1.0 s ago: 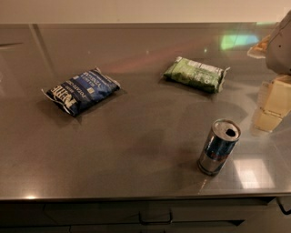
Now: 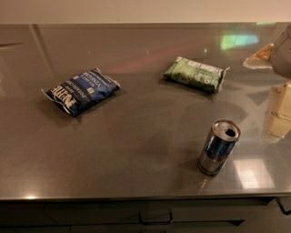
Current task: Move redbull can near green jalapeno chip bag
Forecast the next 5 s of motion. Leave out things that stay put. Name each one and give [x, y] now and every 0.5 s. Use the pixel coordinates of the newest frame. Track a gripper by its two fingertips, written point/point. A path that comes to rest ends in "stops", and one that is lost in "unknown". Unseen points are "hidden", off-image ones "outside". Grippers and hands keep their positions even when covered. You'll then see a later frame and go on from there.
Red Bull can: [219, 147] [219, 147] [219, 147] [219, 147] [219, 147] [218, 145] [216, 129] [212, 107] [206, 85] [205, 73] [209, 68]
robot gripper: [244, 65]/[269, 140] [239, 79]/[274, 157] [227, 96]/[268, 177] [212, 104]/[254, 185] [202, 113]/[239, 178] [203, 121]/[220, 156] [201, 110]/[210, 133] [199, 88]/[205, 108] [195, 65]/[196, 84] [196, 54]/[196, 70] [201, 49]/[201, 62]

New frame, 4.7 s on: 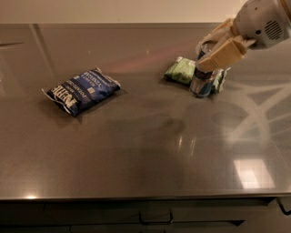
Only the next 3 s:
Red Bull can: [206, 69] [211, 67] [213, 69] [212, 73] [212, 76] [213, 78] [213, 78]
robot gripper: [197, 50]/[196, 65] [203, 49]/[203, 61] [206, 51]/[204, 62] [205, 55]/[202, 66] [206, 58]/[202, 69] [207, 60]/[203, 70] [208, 61]/[204, 71]

